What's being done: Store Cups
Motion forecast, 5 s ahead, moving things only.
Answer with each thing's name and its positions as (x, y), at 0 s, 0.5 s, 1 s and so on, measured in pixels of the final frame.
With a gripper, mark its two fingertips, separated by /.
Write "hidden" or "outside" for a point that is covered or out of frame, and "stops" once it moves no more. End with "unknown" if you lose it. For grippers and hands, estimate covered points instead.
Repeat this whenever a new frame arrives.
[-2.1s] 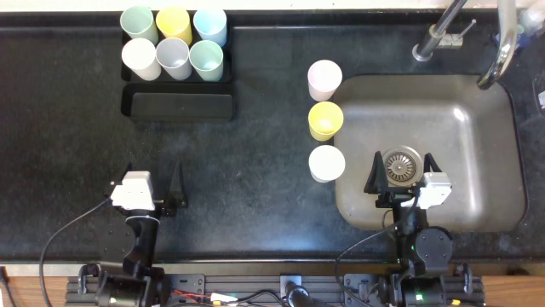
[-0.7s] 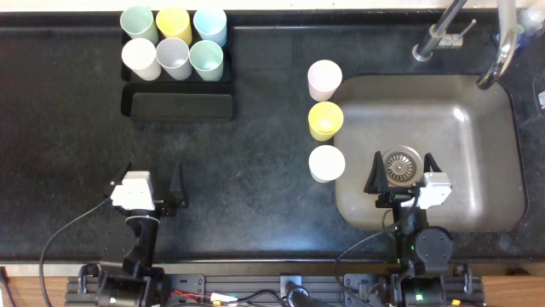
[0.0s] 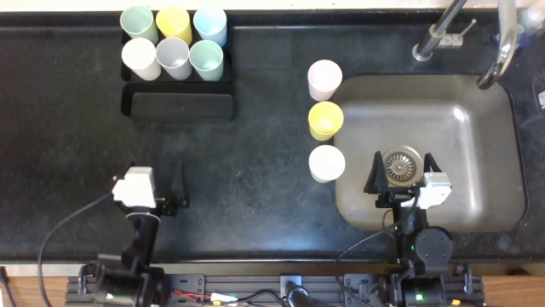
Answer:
pink cup: (324, 80) (324, 80) (324, 80) (324, 80) (324, 80) (310, 69) (171, 55) (127, 87) (131, 86) (138, 90) (139, 93)
left gripper: (133, 162)/(181, 161) (191, 68)/(237, 67) (272, 44)/(317, 42) (273, 62)/(317, 61) (278, 77)/(318, 76) (288, 67)/(299, 67) (153, 62)/(158, 59) (112, 95)/(117, 91) (115, 93)/(120, 90) (123, 97)/(128, 94) (112, 107)/(138, 91)

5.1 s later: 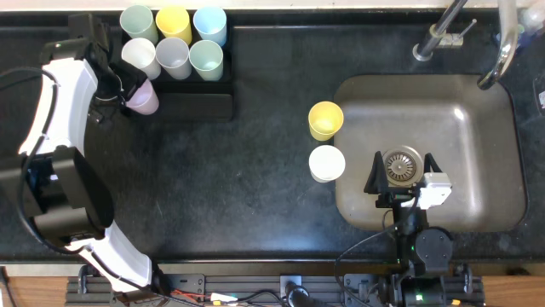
yellow cup: (325, 121) (325, 121) (325, 121) (322, 120) (314, 117) (280, 107) (170, 79) (172, 91) stops
left gripper: (109, 109)/(141, 90) (159, 111)/(195, 89) (255, 115)/(291, 97) (284, 126)/(315, 112) (289, 122)/(305, 114) (264, 112)/(270, 109) (155, 86)/(160, 83) (157, 98)/(163, 94) (154, 104)/(166, 96) (139, 116)/(174, 93) (115, 198)/(158, 206)

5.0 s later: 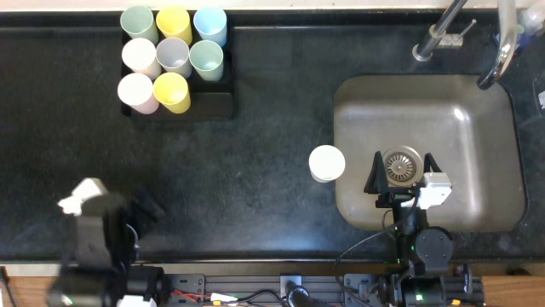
white cup: (327, 164) (327, 164) (327, 164) (327, 164) (327, 164) (327, 164) (327, 164) (327, 163) (328, 162) (309, 122) (250, 95)
left gripper: (115, 198)/(158, 206) (124, 175)/(170, 179) (132, 157)/(180, 158) stops
right gripper: (378, 151)/(427, 153) (378, 151)/(427, 153) (378, 151)/(427, 153) (378, 151)/(427, 153) (378, 151)/(427, 153) (381, 146)/(430, 146) (362, 153)/(407, 145) (345, 159)/(373, 149) (339, 156)/(344, 153) (321, 117)/(326, 114) (261, 91)/(267, 88)

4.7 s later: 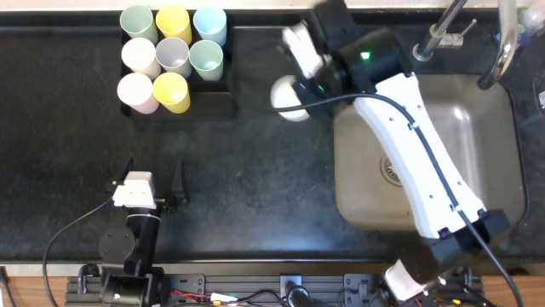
white cup: (291, 98) (223, 92) (209, 92) (213, 94) stops
right gripper: (304, 94)/(309, 90) (233, 90)/(238, 86) (217, 89)/(223, 86) (221, 92)/(226, 88) (223, 93)/(228, 89) (224, 94)/(229, 91) (218, 98)/(234, 88) (211, 100)/(242, 82) (278, 60)/(321, 46) (371, 100)/(421, 93) (388, 120)/(446, 121)

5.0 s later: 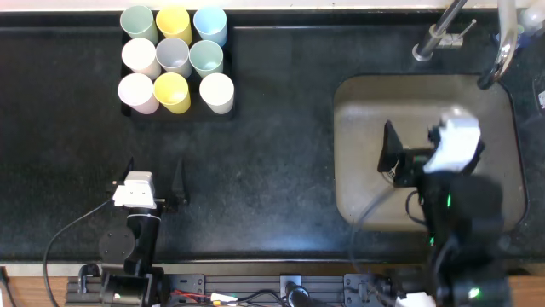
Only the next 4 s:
right gripper: (388, 120)/(446, 121) (376, 154)/(431, 153) (374, 154)/(428, 152) (372, 153)/(425, 151) (368, 153)/(420, 151) stops

